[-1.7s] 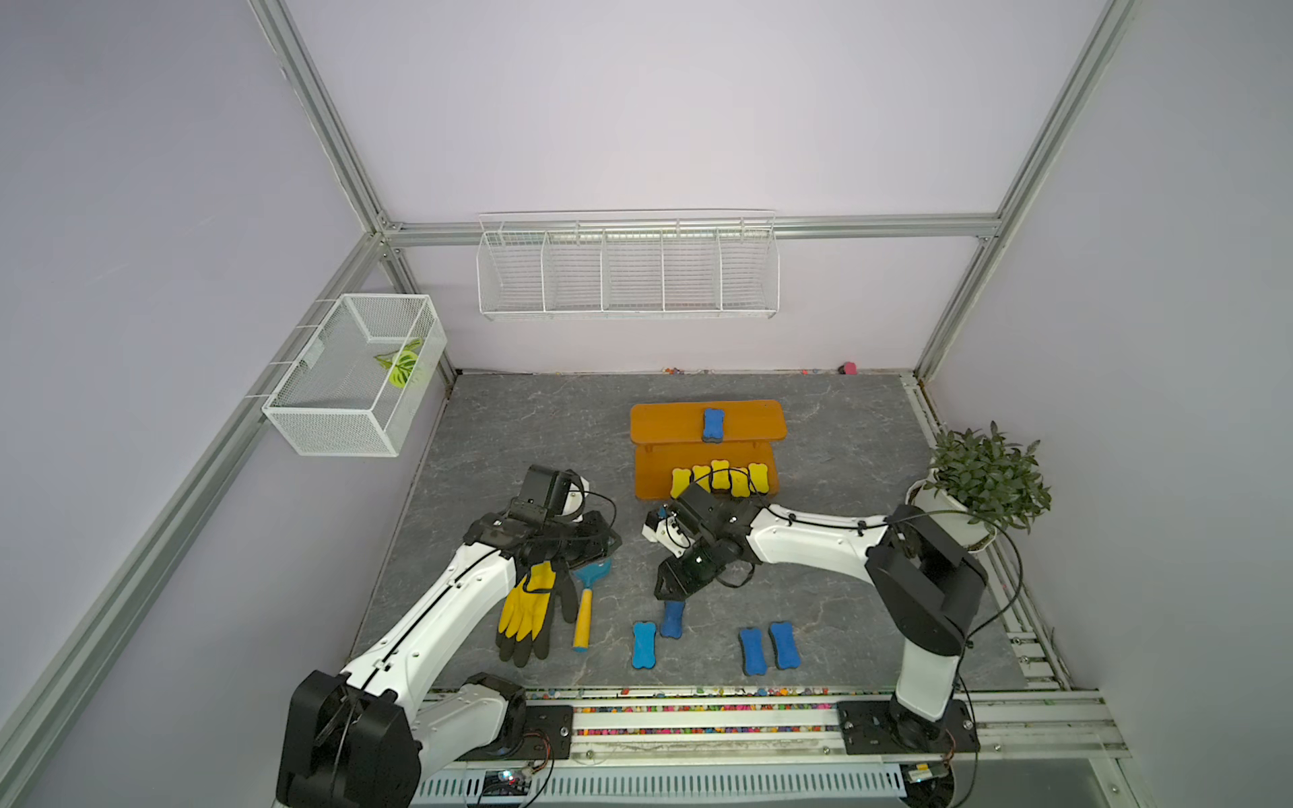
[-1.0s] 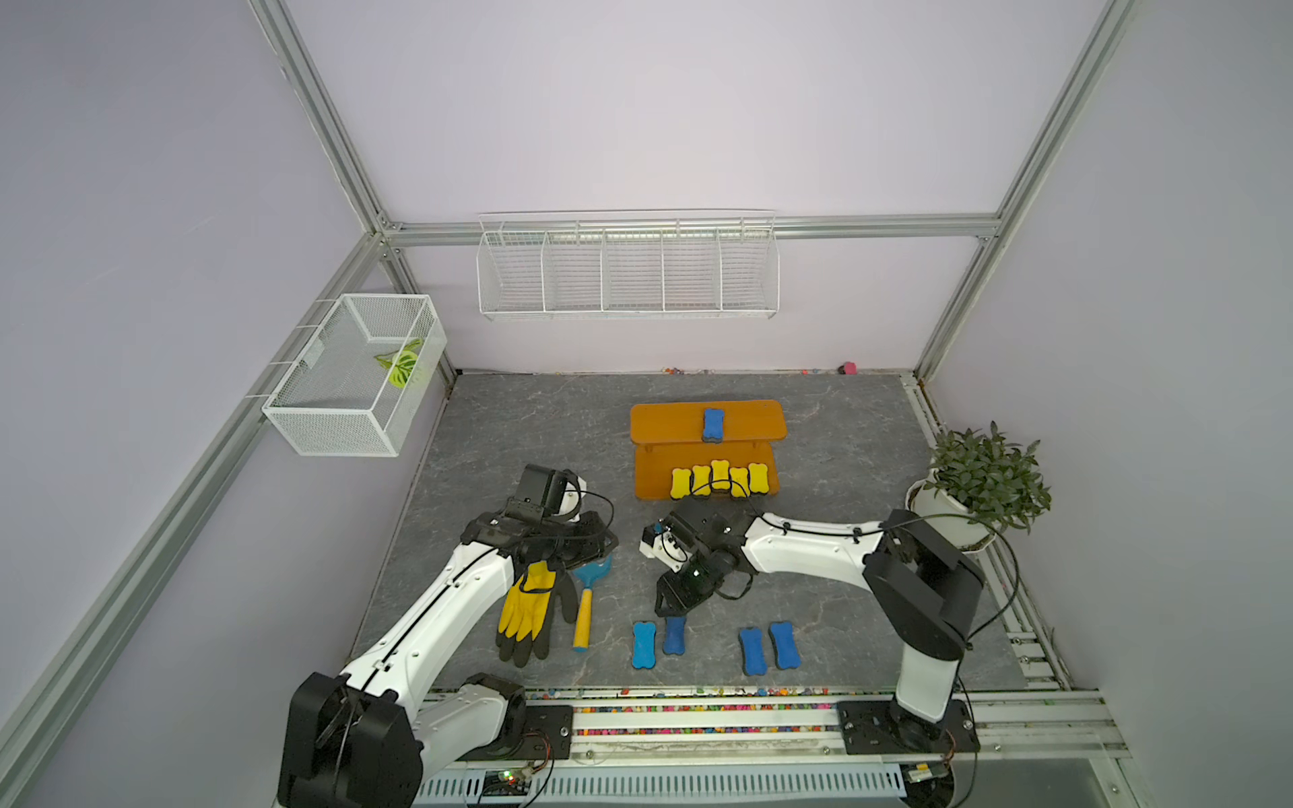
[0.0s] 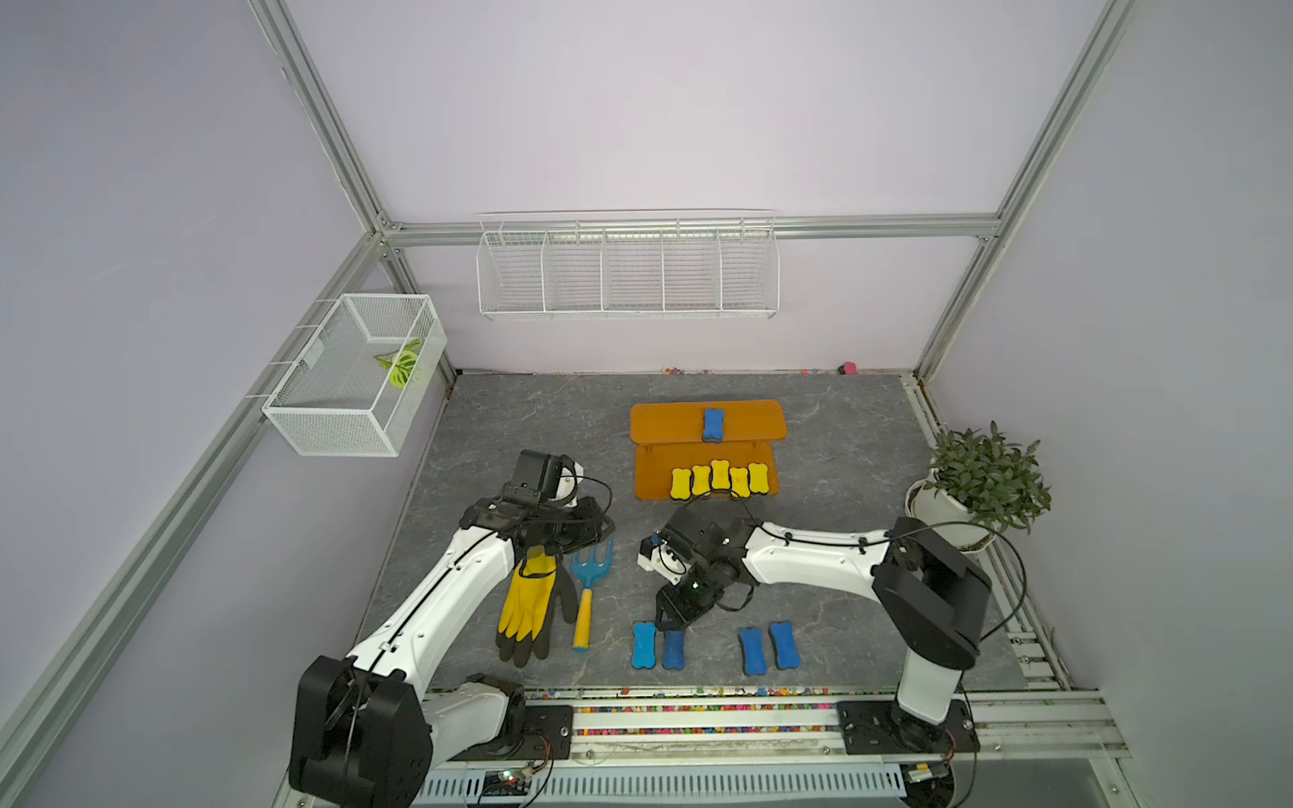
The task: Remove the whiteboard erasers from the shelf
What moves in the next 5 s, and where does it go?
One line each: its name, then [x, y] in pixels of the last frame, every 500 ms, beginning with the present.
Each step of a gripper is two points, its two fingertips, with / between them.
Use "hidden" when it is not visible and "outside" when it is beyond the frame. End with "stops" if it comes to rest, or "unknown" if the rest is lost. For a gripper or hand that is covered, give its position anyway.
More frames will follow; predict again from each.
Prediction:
blue eraser: [713, 424] [713, 424] [713, 424] [713, 425] [710, 426] [705, 424] [705, 454] [701, 553] [711, 604] [712, 629] [711, 640]
robot's left gripper: [599, 532]/[613, 526] [609, 477]/[623, 472] [612, 456]/[630, 450] stops
robot's right gripper: [659, 628]/[671, 619] [668, 528]/[684, 520] [717, 408]/[734, 408] [711, 420]/[727, 420] [709, 422]/[720, 423] [709, 421]/[713, 421] [710, 449]/[712, 449] [708, 546]/[710, 546] [720, 601]/[722, 601] [716, 619]/[718, 619] [716, 632]/[718, 632]

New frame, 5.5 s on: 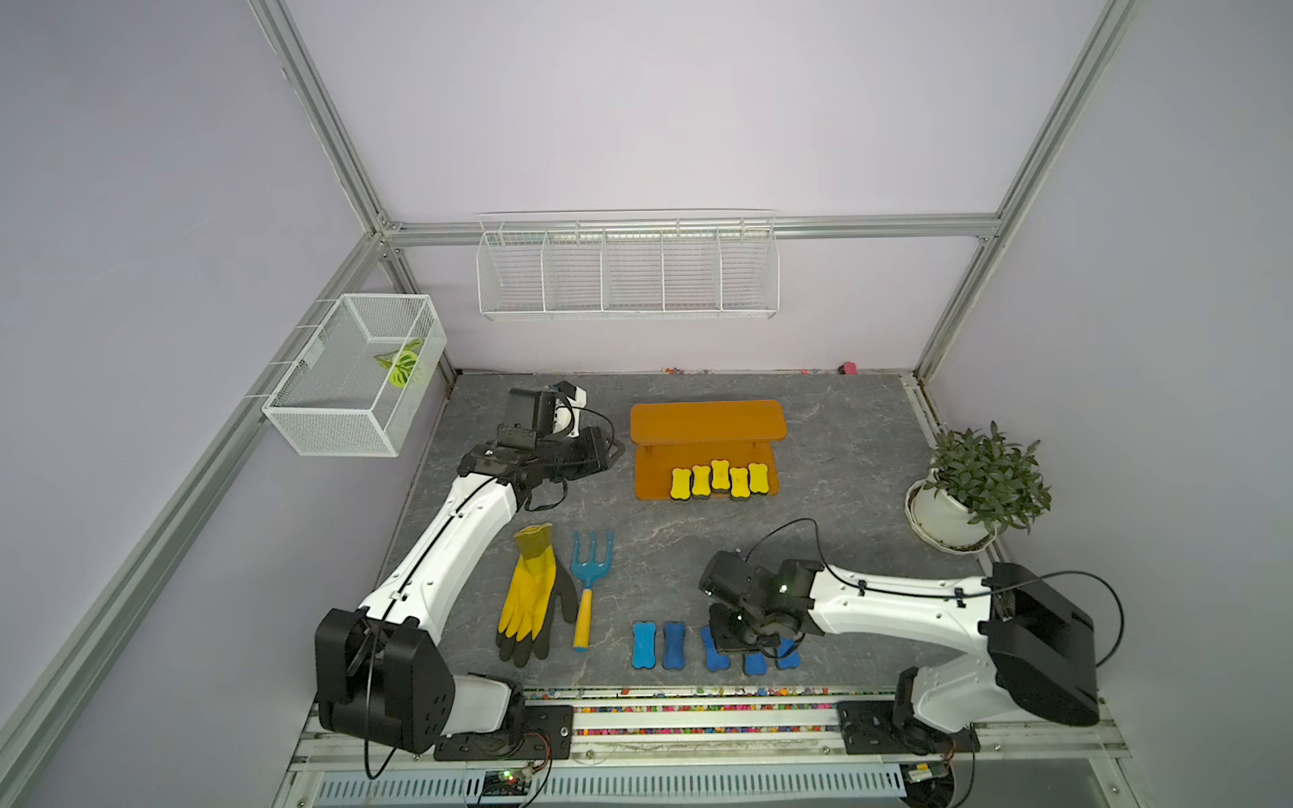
robot's left gripper: [606, 454]/[623, 448] [607, 455]/[624, 448] [620, 429]/[637, 419] [626, 426]/[645, 416] [636, 432]/[647, 424] [630, 452]/[640, 445] [624, 464]/[639, 455] [615, 451]/[634, 441] [618, 455]/[630, 449] stops
robot's right gripper: [719, 641]/[726, 641] [718, 607]/[732, 606] [771, 455]/[791, 458] [778, 410]/[803, 419] [767, 413]/[786, 421] [754, 408]/[773, 414] [741, 400]/[760, 406] [782, 405]/[801, 412] [762, 458]/[775, 462] [757, 462]/[770, 466] [751, 465]/[763, 469]

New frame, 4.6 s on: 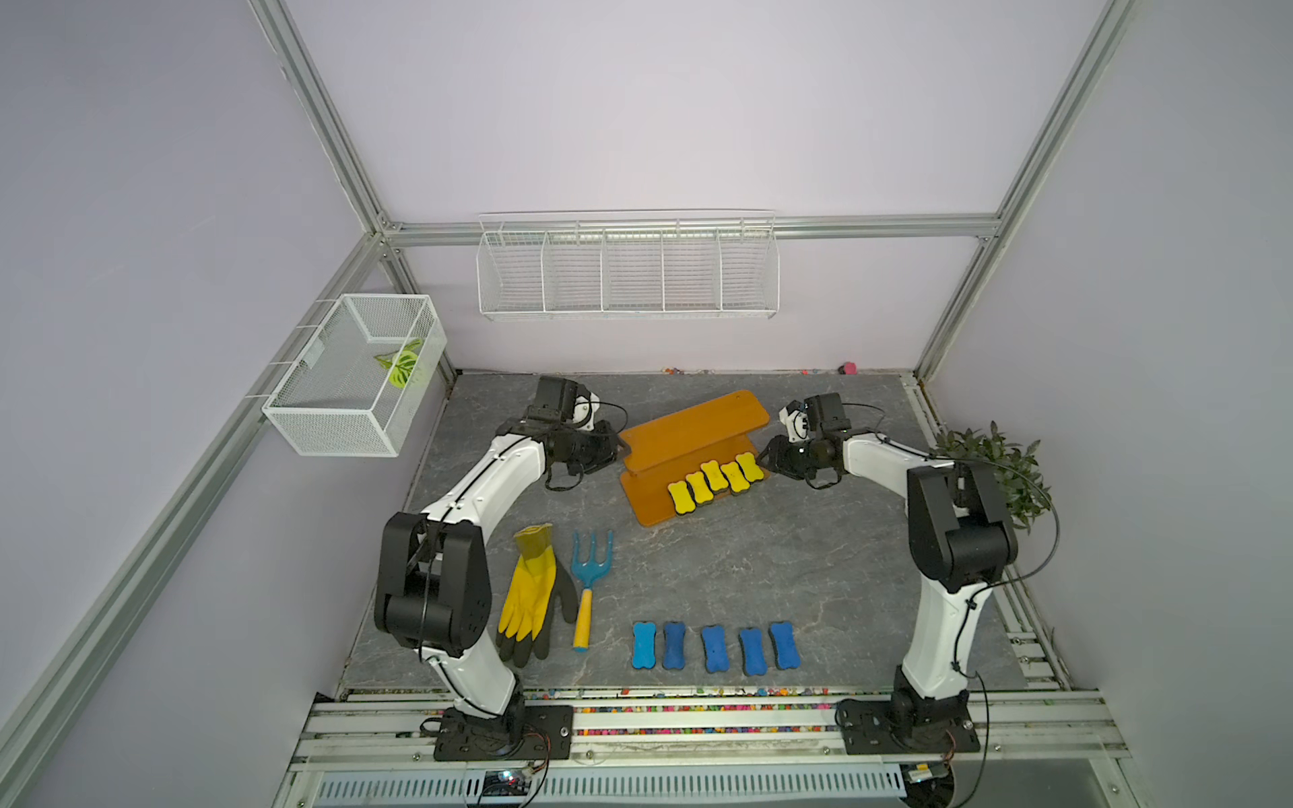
yellow eraser: [750, 467] [750, 467] [748, 465] [753, 477] [762, 507] [765, 573] [774, 584] stops
robot's right gripper: [756, 462]/[769, 466] [751, 465]/[763, 468] [753, 465]/[755, 465] [761, 468]/[762, 468] [765, 514]/[767, 514] [775, 574]/[776, 574] [784, 585]/[785, 585] [775, 552]/[789, 553] [752, 481]/[764, 482] [742, 478]/[753, 479] [737, 478]/[748, 479]

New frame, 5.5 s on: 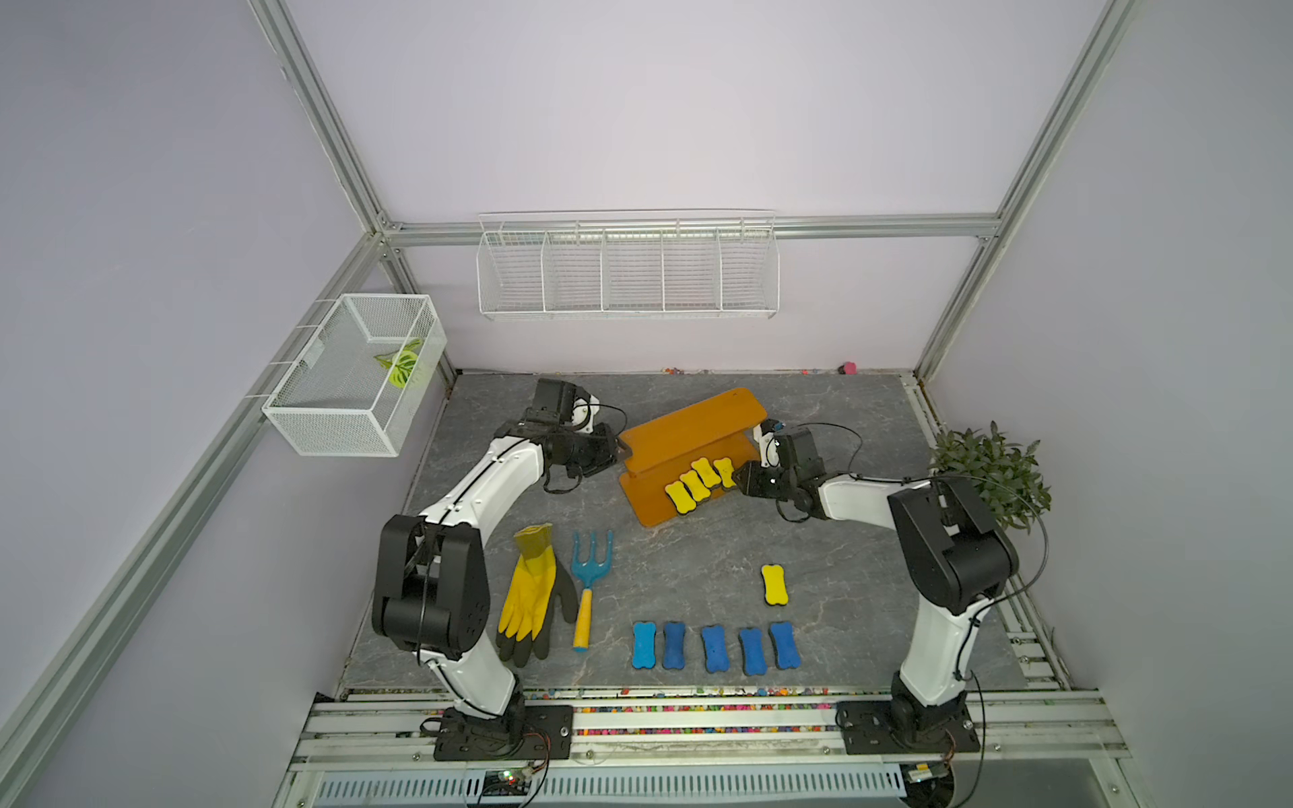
yellow eraser: [723, 473] [725, 471] [733, 479] [733, 530] [735, 574] [741, 584] stops
robot's right gripper: [732, 476]/[741, 477] [735, 476]/[736, 476] [742, 481]/[744, 481] [735, 529]/[737, 529] [749, 584]/[750, 584] [758, 596]/[763, 596] [748, 588]/[759, 588] [744, 594]/[762, 594] [741, 597]/[759, 597] [739, 532]/[756, 532] [723, 475]/[736, 476]

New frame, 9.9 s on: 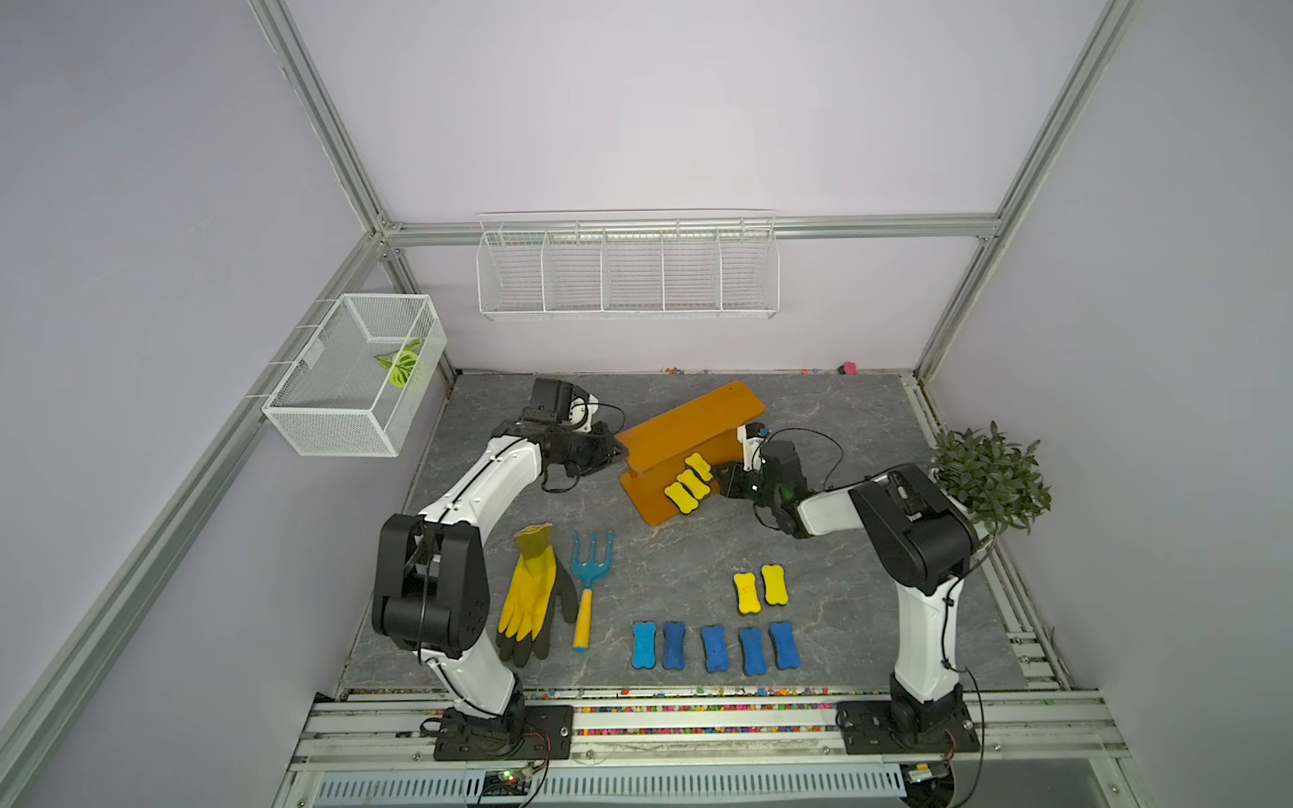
yellow eraser: [699, 467] [721, 467] [713, 543] [710, 572] [705, 587] stops
robot's right gripper: [712, 469]/[715, 470] [735, 469]/[737, 469] [731, 542]/[733, 542] [726, 573]/[728, 573] [717, 590]/[723, 589] [709, 602]/[720, 600] [710, 599]/[722, 596] [715, 505]/[727, 503] [707, 481]/[718, 480] stops

